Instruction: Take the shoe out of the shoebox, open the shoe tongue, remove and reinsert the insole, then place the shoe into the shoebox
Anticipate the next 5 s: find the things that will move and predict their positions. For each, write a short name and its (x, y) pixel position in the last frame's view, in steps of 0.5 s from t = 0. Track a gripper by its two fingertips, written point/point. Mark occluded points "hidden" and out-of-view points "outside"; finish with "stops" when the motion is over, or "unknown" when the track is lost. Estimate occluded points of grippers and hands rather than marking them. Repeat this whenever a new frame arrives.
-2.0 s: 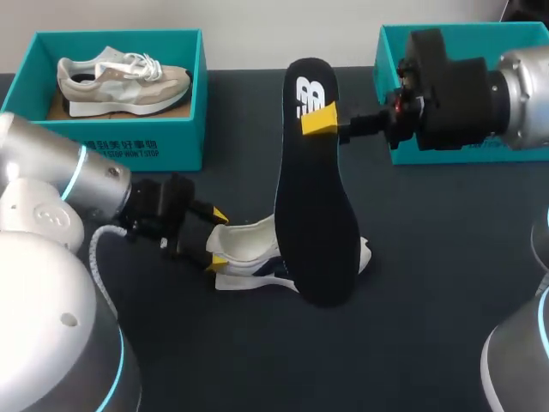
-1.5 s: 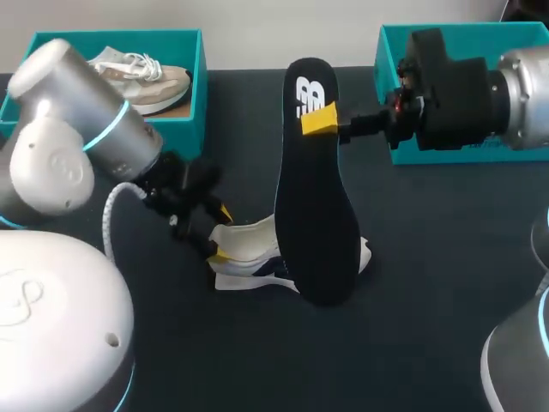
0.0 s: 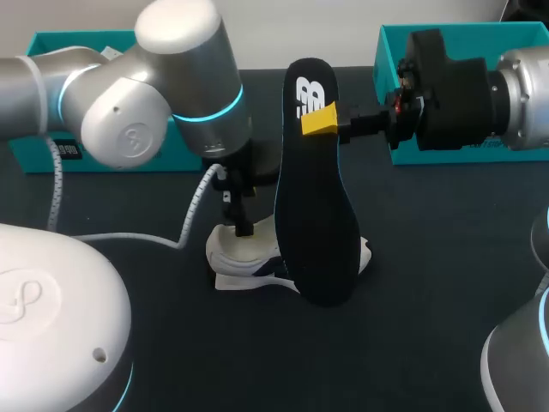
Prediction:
white sneaker: (287, 253) (287, 253) (288, 253) (289, 250) (286, 233) (281, 231) (275, 230) (284, 229) (294, 242) (298, 253) (298, 258)
robot's left gripper: (250, 201)/(250, 239) (271, 213)/(273, 239) (280, 231)/(281, 243) (282, 239)/(282, 240) (285, 215)/(284, 216) (285, 215)/(284, 216) (282, 217)/(281, 217) (295, 221)/(293, 220) (309, 234)/(307, 234) (309, 248)/(307, 248) (327, 240)/(308, 237)

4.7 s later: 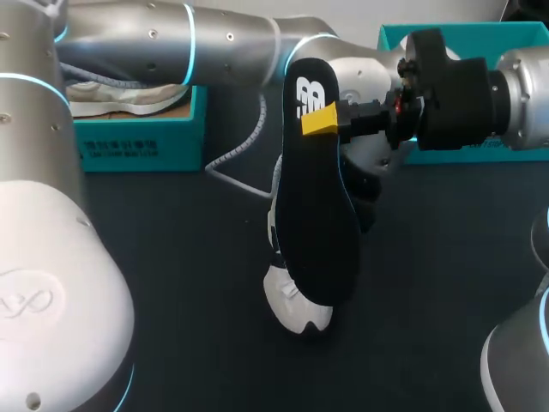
black and blue insole: (315, 191) (315, 191) (317, 186) (344, 176) (355, 172) (334, 165) (322, 159) (312, 156) (285, 156) (267, 158) (262, 160)
robot's left gripper: (309, 250)/(307, 249) (338, 216)/(304, 214) (337, 164)/(290, 171) (297, 125)/(249, 141) (251, 116)/(209, 141) (224, 115)/(196, 150) (216, 117)/(200, 156) (216, 128)/(208, 168) (229, 134)/(229, 174) (254, 138)/(255, 170) (258, 150)/(258, 158)
robot's right gripper: (300, 132)/(301, 133) (301, 132)/(301, 133) (306, 124)/(307, 125) (347, 114)/(347, 115) (354, 114)/(354, 115) (329, 111)/(329, 112) (317, 104)/(317, 106) (310, 103)/(309, 105) (281, 106)/(281, 108) (258, 109)/(258, 111) (257, 111)/(257, 112)

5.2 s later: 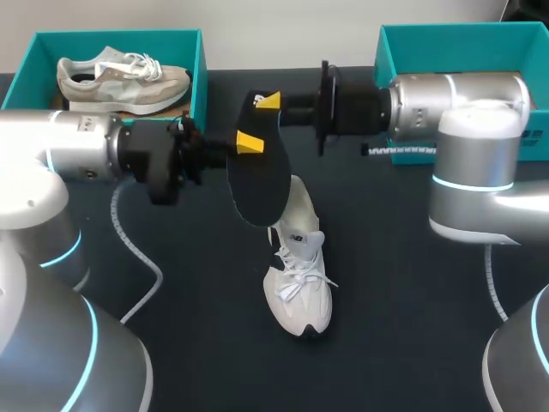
black and blue insole: (260, 161) (245, 152) (230, 143) (220, 145) (211, 150) (213, 155) (208, 165) (211, 155) (212, 150) (213, 151) (215, 160)
robot's left gripper: (263, 152)/(263, 160) (261, 154)/(261, 157) (234, 142)/(235, 144) (223, 148)/(223, 151) (215, 150)/(216, 153) (216, 149)/(216, 152) (215, 160)/(215, 163) (216, 154)/(216, 158) (217, 152)/(216, 156) (218, 150)/(217, 152) (220, 151)/(220, 151)
robot's right gripper: (255, 112)/(255, 114) (254, 108)/(255, 124) (273, 103)/(286, 143) (289, 105)/(301, 147) (312, 111)/(318, 150) (331, 111)/(335, 150) stops

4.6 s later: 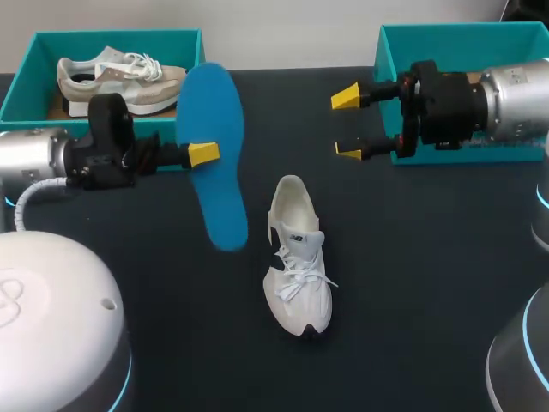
black and blue insole: (214, 152) (216, 161) (220, 169) (227, 174) (237, 175) (243, 176) stops
robot's left gripper: (218, 151)/(217, 152) (222, 150)/(221, 150) (223, 152)/(223, 151) (233, 155)/(232, 153) (244, 155)/(244, 153) stops
robot's right gripper: (331, 111)/(335, 151) (331, 111)/(335, 151) (331, 111)/(335, 150) (330, 112)/(335, 151) (296, 105)/(321, 141) (286, 101)/(321, 135) (275, 114)/(320, 142) (244, 112)/(301, 127) (224, 119)/(287, 123) (219, 125)/(281, 123) (217, 122)/(279, 125)

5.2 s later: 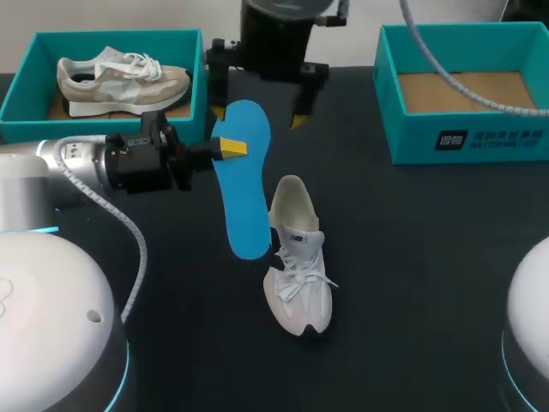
black and blue insole: (243, 176) (243, 176) (243, 176) (243, 176) (243, 176) (242, 172) (240, 152) (238, 131) (236, 115) (232, 108) (234, 125)
robot's left gripper: (246, 155)/(246, 153) (246, 155)/(246, 153) (246, 155)/(246, 153) (246, 155)/(246, 153) (246, 155)/(246, 153) (246, 155)/(246, 153) (244, 150)/(243, 148) (241, 124)/(240, 124) (241, 120)/(240, 122) (238, 119)/(238, 122) (240, 134)/(240, 138)
robot's right gripper: (225, 123)/(286, 129) (257, 135)/(313, 149) (278, 146)/(324, 164) (285, 153)/(316, 177) (304, 153)/(316, 182) (327, 159)/(329, 190) stops

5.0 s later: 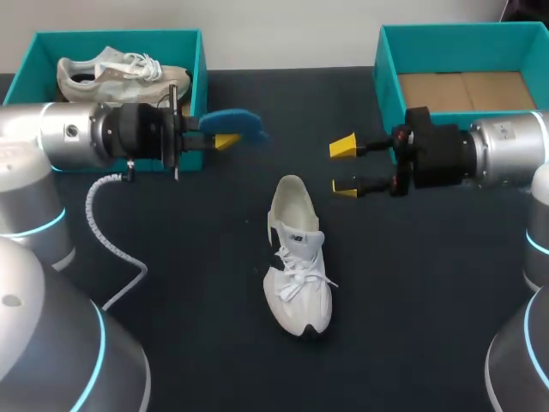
black and blue insole: (234, 125) (241, 137) (245, 144) (265, 150) (286, 151) (293, 151) (293, 151) (305, 140) (305, 112) (305, 109) (305, 105)
robot's left gripper: (240, 134)/(240, 138) (246, 140)/(246, 143) (250, 148)/(250, 150) (270, 155)/(270, 157) (292, 156)/(292, 158) (294, 156)/(294, 158) (296, 152)/(296, 160) (266, 120)/(265, 167) (242, 140)/(235, 191) (242, 154)/(234, 199) (243, 151)/(234, 195)
robot's right gripper: (329, 158)/(332, 189) (329, 158)/(332, 189) (326, 158)/(330, 189) (299, 156)/(306, 186) (287, 163)/(291, 184) (287, 173)/(288, 179) (289, 173)/(289, 174) (303, 163)/(303, 164) (302, 150)/(303, 150) (301, 144)/(301, 144) (301, 144)/(301, 144)

